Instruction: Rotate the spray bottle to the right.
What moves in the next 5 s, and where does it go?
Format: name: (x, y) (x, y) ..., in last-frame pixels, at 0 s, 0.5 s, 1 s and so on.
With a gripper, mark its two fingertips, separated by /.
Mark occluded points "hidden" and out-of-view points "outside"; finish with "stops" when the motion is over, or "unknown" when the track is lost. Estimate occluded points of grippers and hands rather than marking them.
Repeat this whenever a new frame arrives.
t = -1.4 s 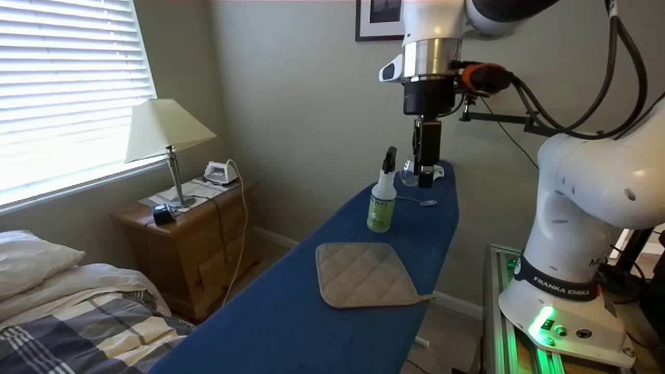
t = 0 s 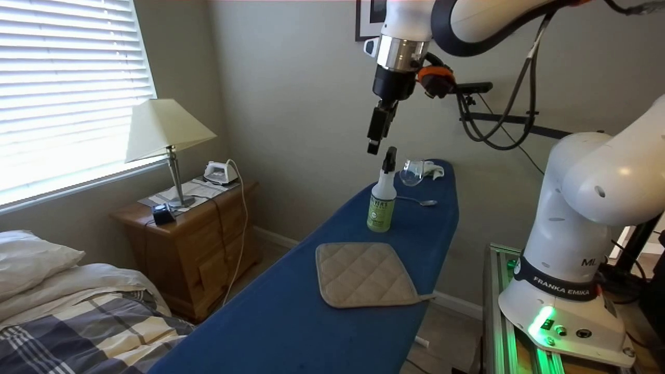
gripper: (382, 136)/(373, 152) (385, 131)/(368, 144) (400, 129)/(375, 139) (406, 136)/(379, 141) (409, 148)/(381, 153) (404, 150)/(376, 154) (397, 159)/(380, 162) (391, 161)/(385, 163) (397, 163)/(392, 165) (398, 163)/(395, 165) (402, 161)/(401, 164)

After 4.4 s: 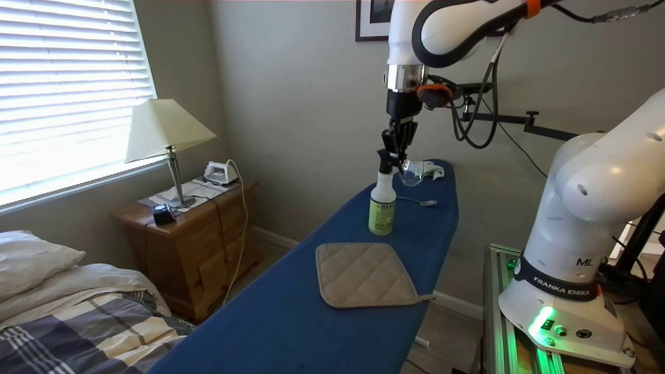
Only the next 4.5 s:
gripper: (399, 163)/(395, 165) (401, 162)/(400, 164) (402, 160)/(403, 163) (403, 160)/(406, 162) (400, 159)/(404, 160) (395, 159)/(400, 160) (390, 158)/(395, 160) (386, 155)/(392, 156) (376, 146)/(394, 149) (362, 129)/(388, 137)

